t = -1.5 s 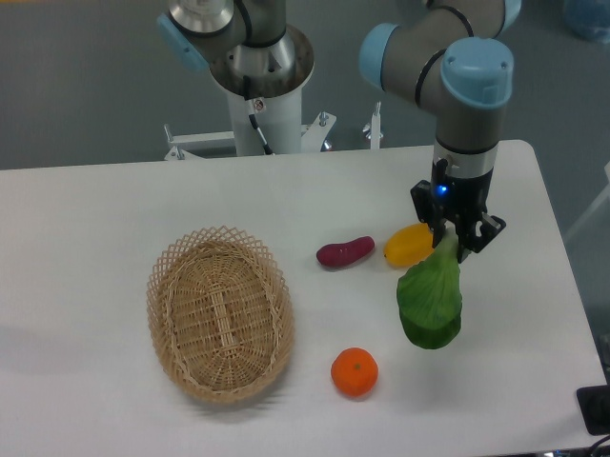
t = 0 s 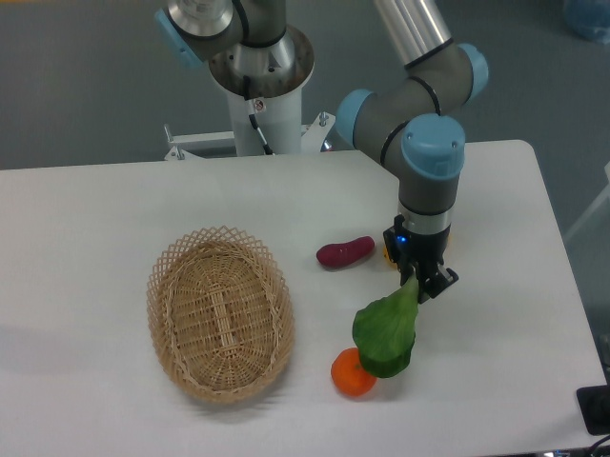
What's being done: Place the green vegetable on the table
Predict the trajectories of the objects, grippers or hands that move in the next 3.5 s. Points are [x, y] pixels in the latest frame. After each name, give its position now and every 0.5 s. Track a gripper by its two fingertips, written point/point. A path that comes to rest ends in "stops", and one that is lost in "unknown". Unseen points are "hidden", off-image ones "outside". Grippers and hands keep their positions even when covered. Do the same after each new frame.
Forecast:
green leafy vegetable: [389, 328] [383, 325] [390, 320] [387, 315] [385, 311] [382, 307] stops
gripper: [425, 299]/[407, 282] [421, 300]/[406, 283] [429, 297]/[415, 279] [432, 302]/[409, 274] [450, 306]/[413, 272] [478, 304]/[431, 270] [506, 256]/[460, 216] [524, 227]/[480, 187]

